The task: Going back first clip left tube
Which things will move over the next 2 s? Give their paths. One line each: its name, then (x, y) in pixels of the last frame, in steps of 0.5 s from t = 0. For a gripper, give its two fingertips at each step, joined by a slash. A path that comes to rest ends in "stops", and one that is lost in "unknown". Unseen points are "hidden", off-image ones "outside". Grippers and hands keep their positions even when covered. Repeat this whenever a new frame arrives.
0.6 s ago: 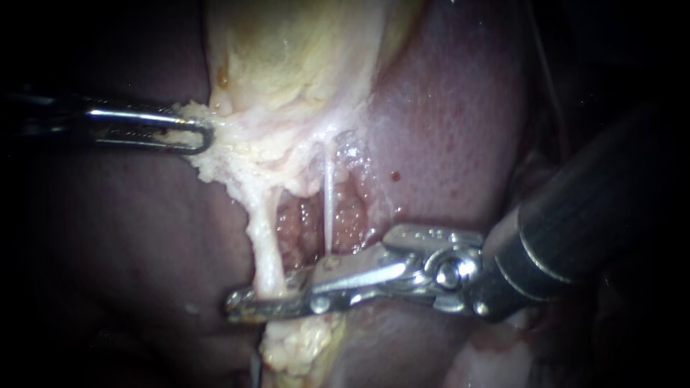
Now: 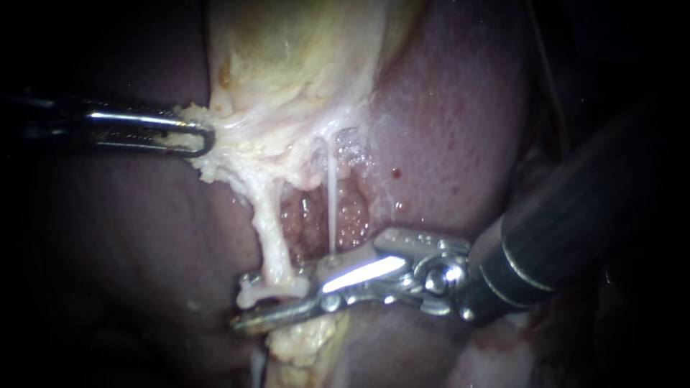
white plastic clip: (274, 290) (285, 269) (280, 269) (288, 272) (294, 274)
yellowish gallbladder with white tubes: (303, 102) (304, 102) (303, 102) (313, 104) (321, 106)
left gripper: (215, 140)/(211, 135) (215, 142)/(212, 136) (215, 143)/(211, 138) (233, 150)/(229, 144) (248, 155)/(244, 149)
right gripper: (239, 281)/(232, 325) (265, 253)/(258, 306) (320, 234)/(318, 293) (369, 209)/(367, 271) (408, 190)/(406, 253)

